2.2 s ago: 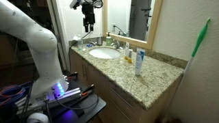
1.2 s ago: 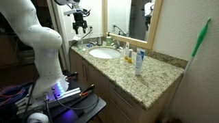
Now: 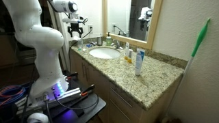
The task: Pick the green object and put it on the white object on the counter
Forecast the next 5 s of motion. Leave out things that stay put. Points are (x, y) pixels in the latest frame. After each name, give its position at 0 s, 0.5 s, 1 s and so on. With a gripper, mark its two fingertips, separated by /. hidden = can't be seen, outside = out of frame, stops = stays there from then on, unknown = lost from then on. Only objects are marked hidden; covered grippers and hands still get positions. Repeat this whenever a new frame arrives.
gripper: (80, 38)/(72, 37) (79, 41)/(71, 40) (79, 41)/(72, 40) (80, 43)/(73, 43) (81, 44)/(73, 44) (82, 47)/(75, 47) (82, 48)/(75, 48) stops

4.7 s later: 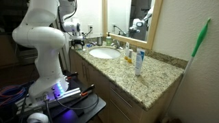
small green cap: (79, 50) (79, 50) (79, 50) (79, 50) (79, 49) (80, 47) (81, 43) (82, 42) (83, 44) (83, 45) (83, 46)
gripper: (82, 48)/(75, 48) (82, 50)/(75, 50) (82, 49)/(75, 49) (82, 49)/(76, 49) (81, 49)/(78, 49) (81, 48)/(78, 48) (82, 42)/(80, 42) (84, 42)/(81, 42) (85, 44)/(82, 44) (84, 45)/(82, 45) (85, 46)/(83, 46)

